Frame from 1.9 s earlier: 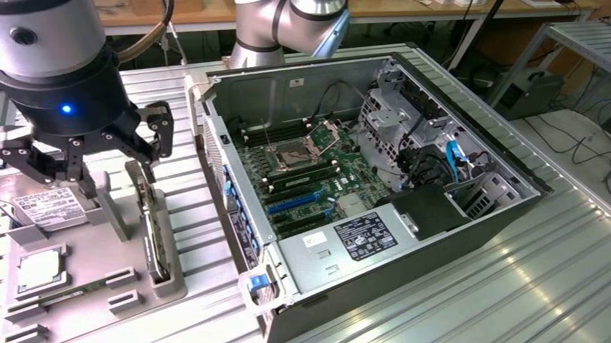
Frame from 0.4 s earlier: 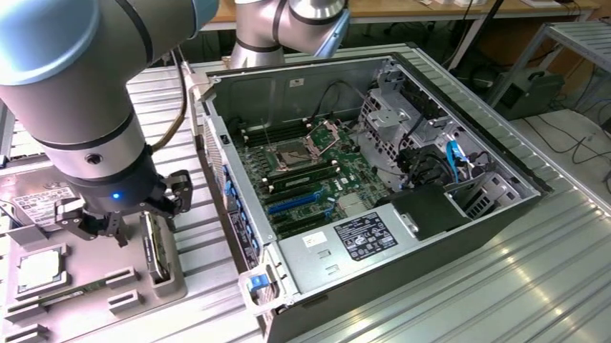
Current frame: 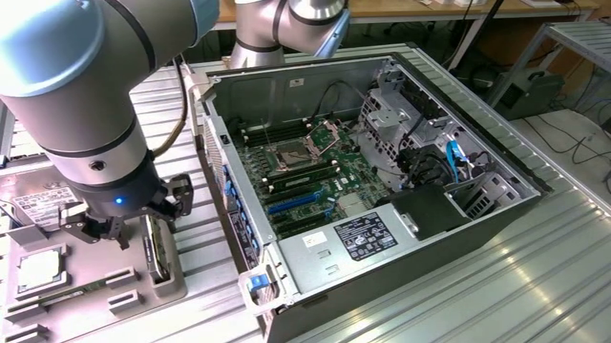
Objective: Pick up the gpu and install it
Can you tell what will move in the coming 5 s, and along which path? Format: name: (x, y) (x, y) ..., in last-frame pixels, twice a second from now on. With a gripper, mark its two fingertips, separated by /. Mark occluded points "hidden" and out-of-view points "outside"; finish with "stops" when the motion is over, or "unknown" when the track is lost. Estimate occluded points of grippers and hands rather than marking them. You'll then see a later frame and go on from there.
gripper: (172, 228)/(129, 242) (173, 231)/(131, 244) (174, 233)/(132, 246) (174, 233)/(132, 246) (171, 234)/(135, 246) (167, 236)/(140, 245) (164, 237)/(145, 244) stops

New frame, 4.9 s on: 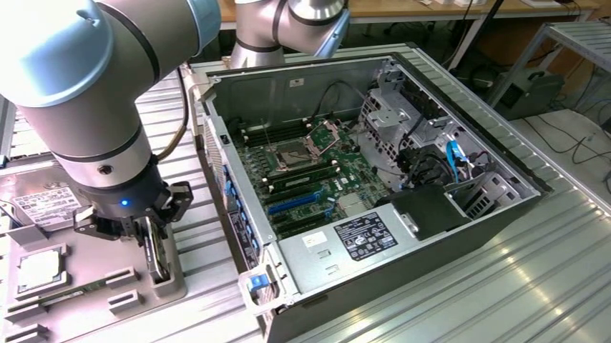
graphics card: (151, 226) (151, 225) (152, 225) (151, 224) (150, 222) (149, 220) (148, 218) (147, 215) (145, 213) (144, 210) (142, 206)
gripper: (164, 233)/(145, 239) (161, 234)/(148, 238) (161, 234)/(148, 238) (161, 234)/(148, 238) (160, 232)/(147, 237) (159, 230)/(145, 234) (158, 226)/(144, 231) (157, 225)/(143, 229) (156, 222)/(142, 227) (155, 219)/(140, 223) (153, 216)/(139, 220)

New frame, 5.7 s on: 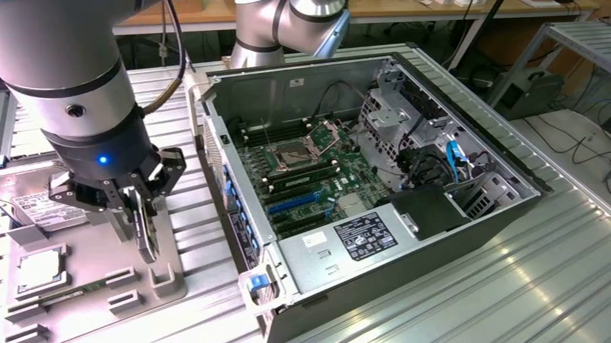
graphics card: (139, 201) (137, 195) (134, 190) (131, 185) (129, 179) (126, 173) (123, 166) (119, 159) (116, 152) (113, 148) (111, 144)
gripper: (151, 210)/(136, 215) (149, 205)/(134, 210) (147, 200)/(131, 204) (144, 194)/(128, 198) (142, 189)/(125, 193) (140, 183)/(122, 187) (137, 176)/(119, 181) (134, 169)/(116, 173) (131, 162)/(112, 166) (128, 154)/(109, 159) (126, 149)/(106, 153)

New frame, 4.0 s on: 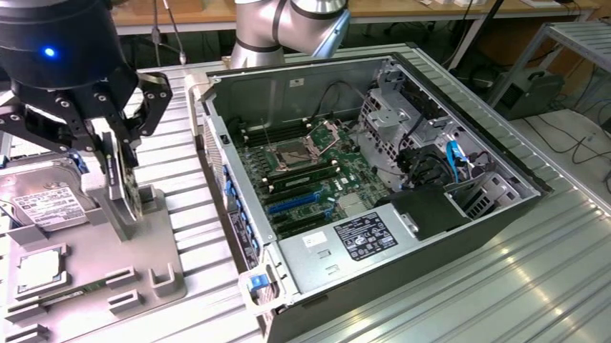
graphics card: (116, 152) (113, 148) (111, 144) (109, 140) (106, 136) (108, 135) (112, 134) (115, 134) (118, 134) (123, 133) (128, 132)
gripper: (131, 162)/(112, 166) (128, 154)/(109, 159) (126, 149)/(106, 153) (123, 143)/(103, 147) (122, 139)/(101, 143) (122, 139)/(101, 143) (122, 139)/(102, 143) (127, 138)/(107, 142) (131, 137)/(110, 141) (136, 136)/(116, 140) (141, 135)/(121, 139)

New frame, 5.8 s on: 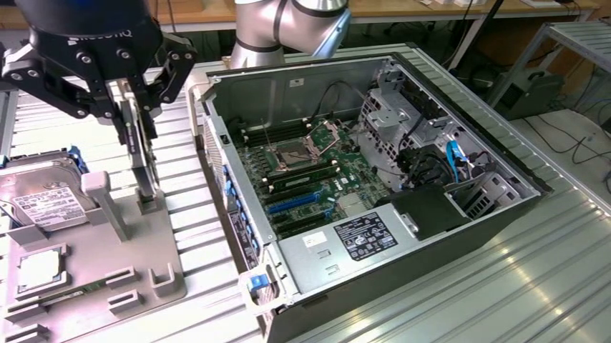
graphics card: (138, 131) (147, 129) (154, 128) (160, 127) (166, 126) (173, 125) (179, 124) (186, 123) (194, 122) (202, 121) (209, 120)
gripper: (149, 134)/(130, 138) (157, 132)/(138, 136) (163, 131)/(144, 135) (168, 130)/(149, 134) (174, 129)/(156, 133) (180, 128)/(162, 132) (186, 127)/(168, 131) (192, 126)/(174, 130) (199, 125)/(181, 129) (206, 124)/(189, 127) (213, 122)/(196, 126)

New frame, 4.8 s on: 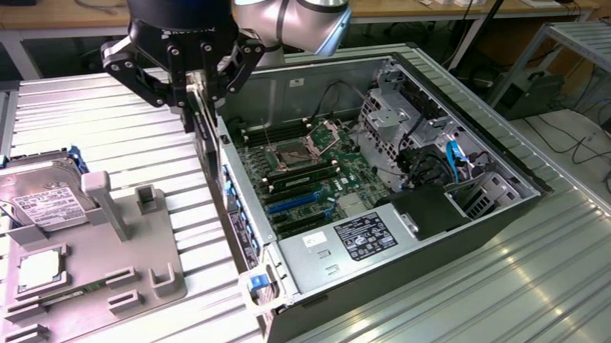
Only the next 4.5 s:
graphics card: (206, 120) (213, 119) (220, 118) (226, 117) (233, 116) (241, 116) (248, 115) (255, 114) (262, 113) (268, 112)
gripper: (210, 123)/(193, 126) (217, 122)/(200, 125) (223, 121)/(207, 124) (229, 120)/(212, 123) (235, 118)/(219, 122) (242, 117)/(226, 121) (248, 116)/(233, 119) (255, 115)/(239, 118) (261, 114)/(246, 117) (266, 113)/(252, 116)

